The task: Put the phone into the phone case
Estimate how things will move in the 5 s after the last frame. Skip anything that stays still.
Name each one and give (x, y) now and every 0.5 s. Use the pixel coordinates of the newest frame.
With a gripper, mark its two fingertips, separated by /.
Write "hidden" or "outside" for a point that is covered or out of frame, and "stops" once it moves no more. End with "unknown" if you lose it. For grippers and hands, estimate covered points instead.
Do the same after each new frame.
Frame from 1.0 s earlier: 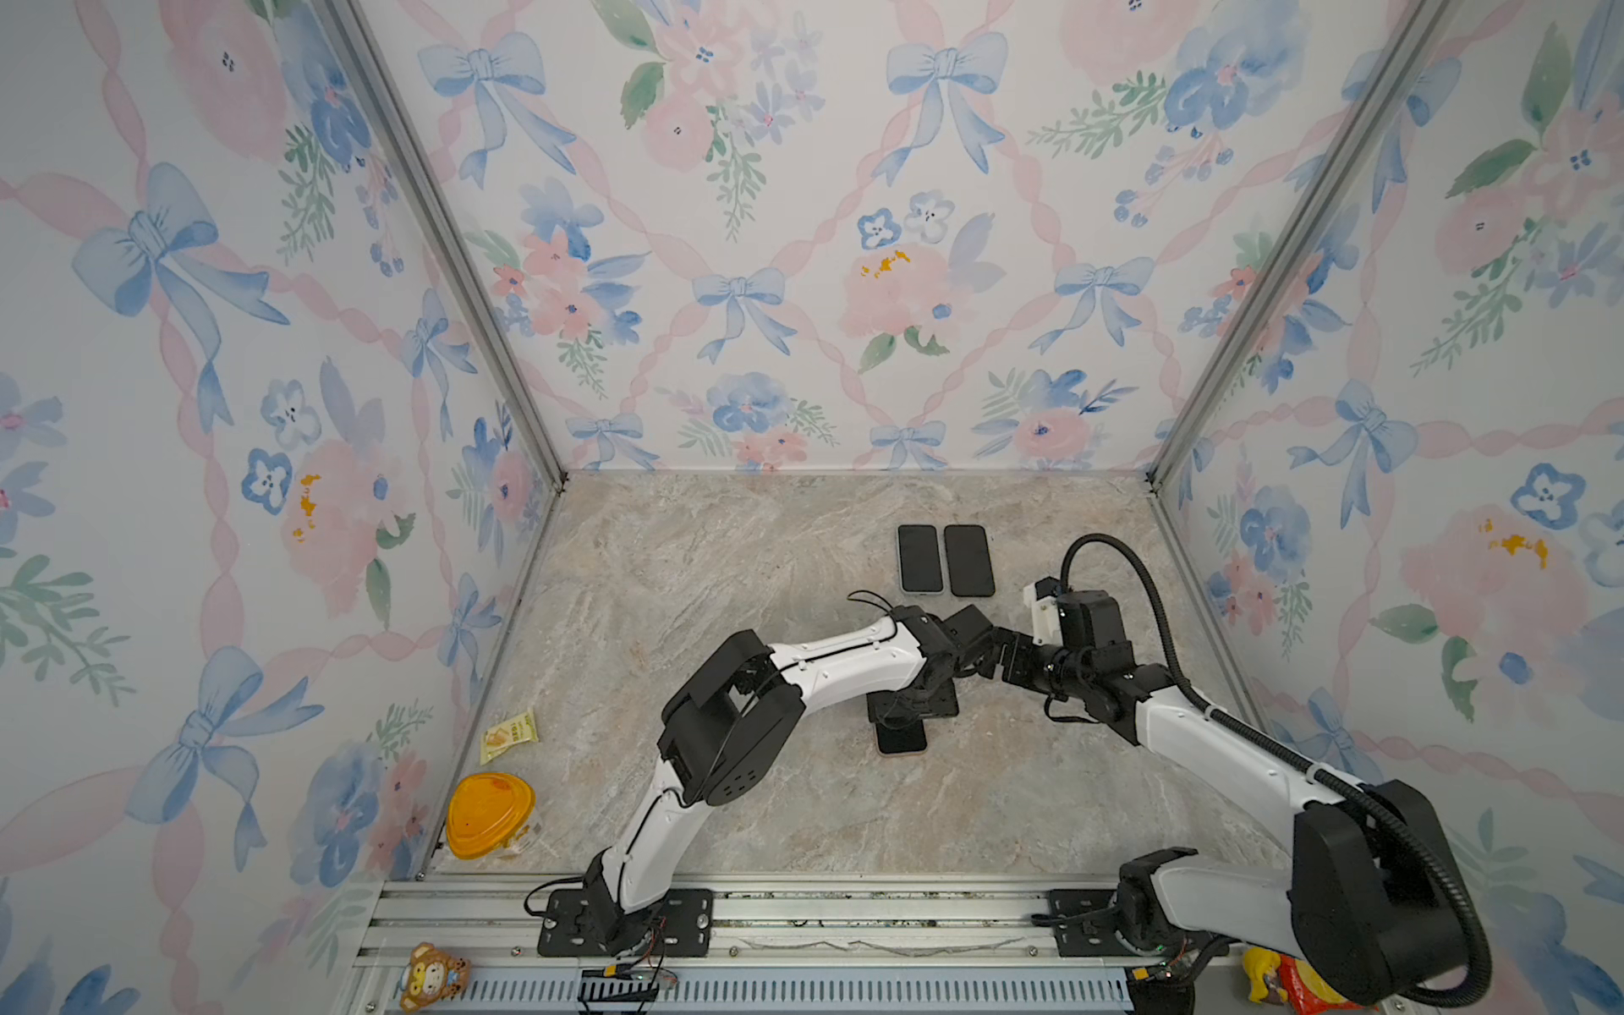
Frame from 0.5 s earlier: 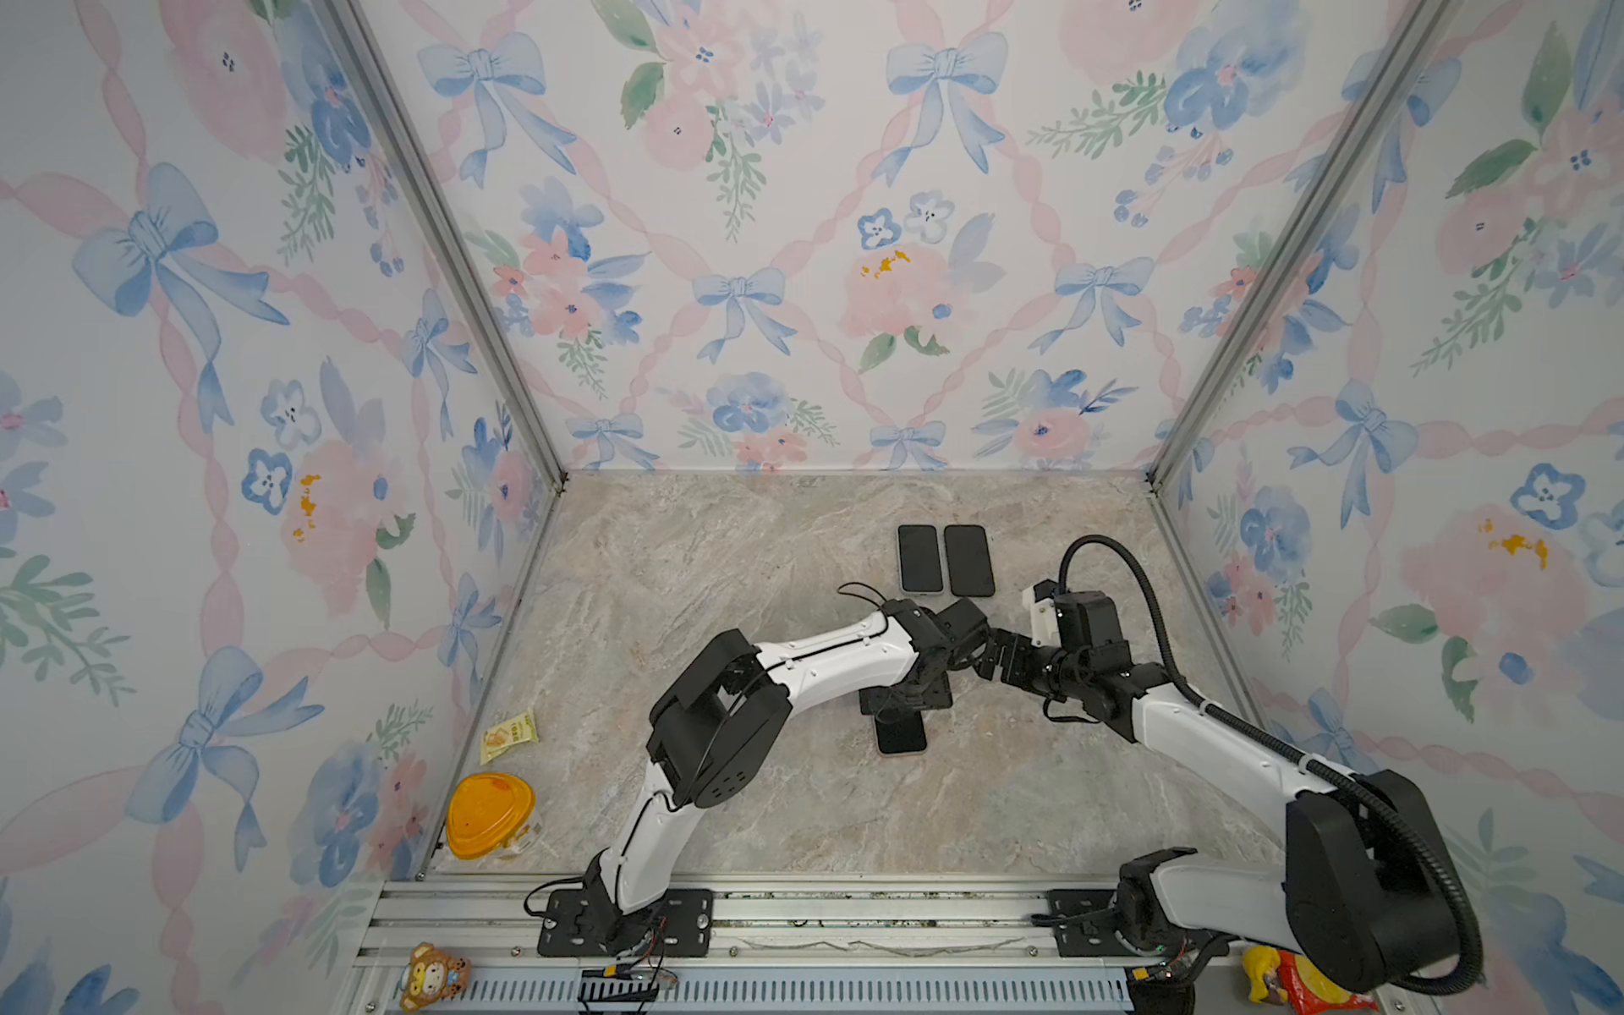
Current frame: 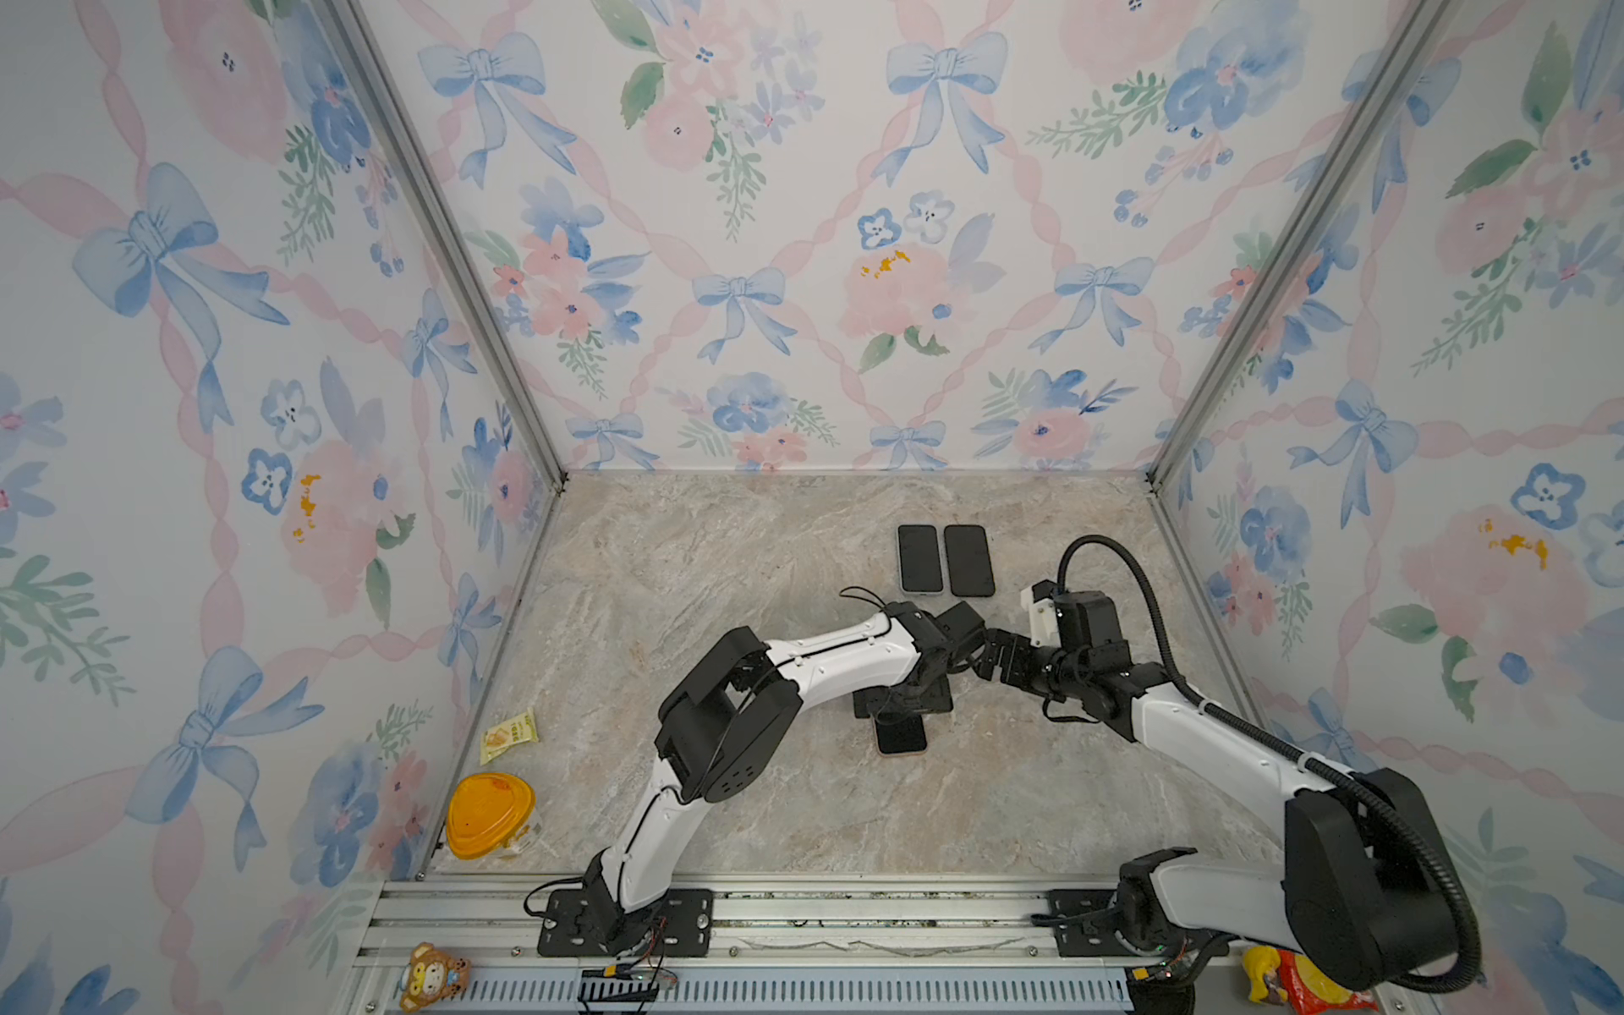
black phone in case: (896, 710) (890, 706) (885, 682) (878, 592) (869, 565) stops
robot's left gripper: (868, 707)/(925, 702) (870, 716)/(915, 712) (860, 695)/(903, 694) (858, 592)/(899, 591) (851, 565)/(890, 564) (840, 558)/(878, 556) (841, 563)/(878, 561) (843, 561)/(881, 560) (847, 560)/(890, 558) (850, 558)/(893, 557) (879, 503)/(932, 509)
robot's right gripper: (964, 650)/(1010, 665) (963, 652)/(1009, 668) (963, 652)/(1010, 668) (968, 644)/(1015, 659) (972, 643)/(1019, 659) (970, 649)/(1017, 665) (970, 650)/(1017, 666) (970, 650)/(1017, 666) (970, 650)/(1017, 666) (970, 651)/(1018, 667) (997, 630)/(1053, 642)

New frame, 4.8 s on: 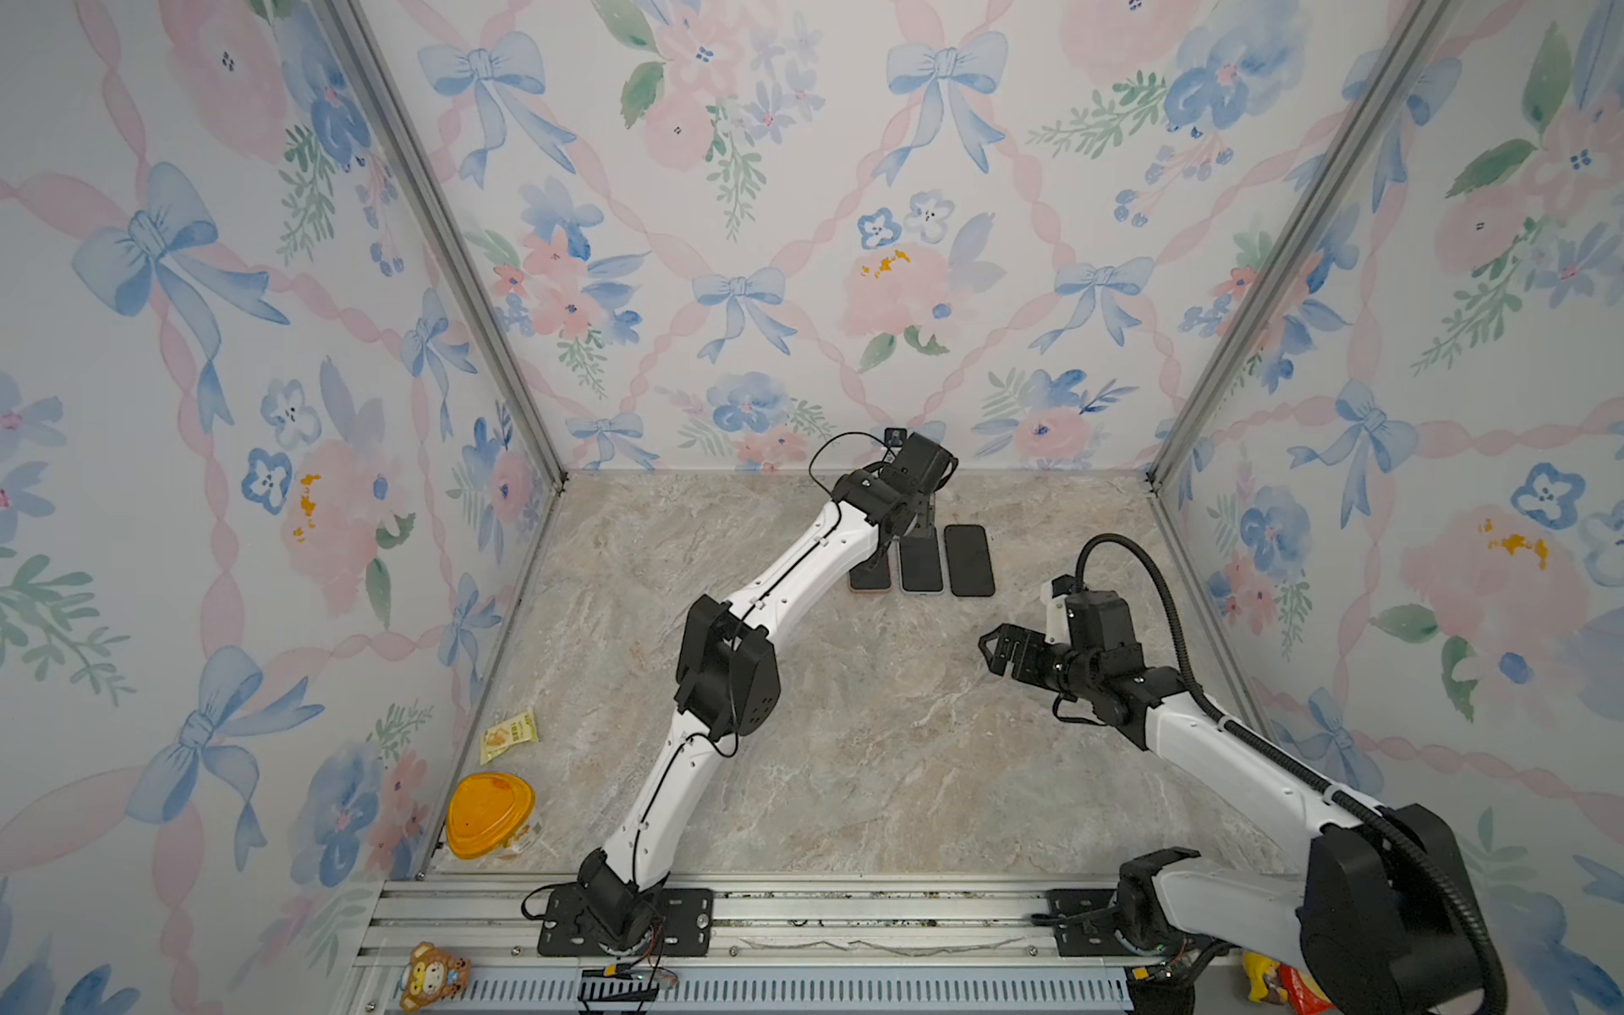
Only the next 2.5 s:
robot's left gripper: (868, 510)/(918, 513) (828, 585)/(883, 595) (726, 638)/(788, 651) (652, 612)/(715, 617) (631, 618)/(692, 619) (629, 610)/(691, 610)
robot's right gripper: (983, 642)/(1034, 657) (1019, 618)/(1085, 619) (1039, 624)/(1106, 621) (1042, 613)/(1106, 611) stops

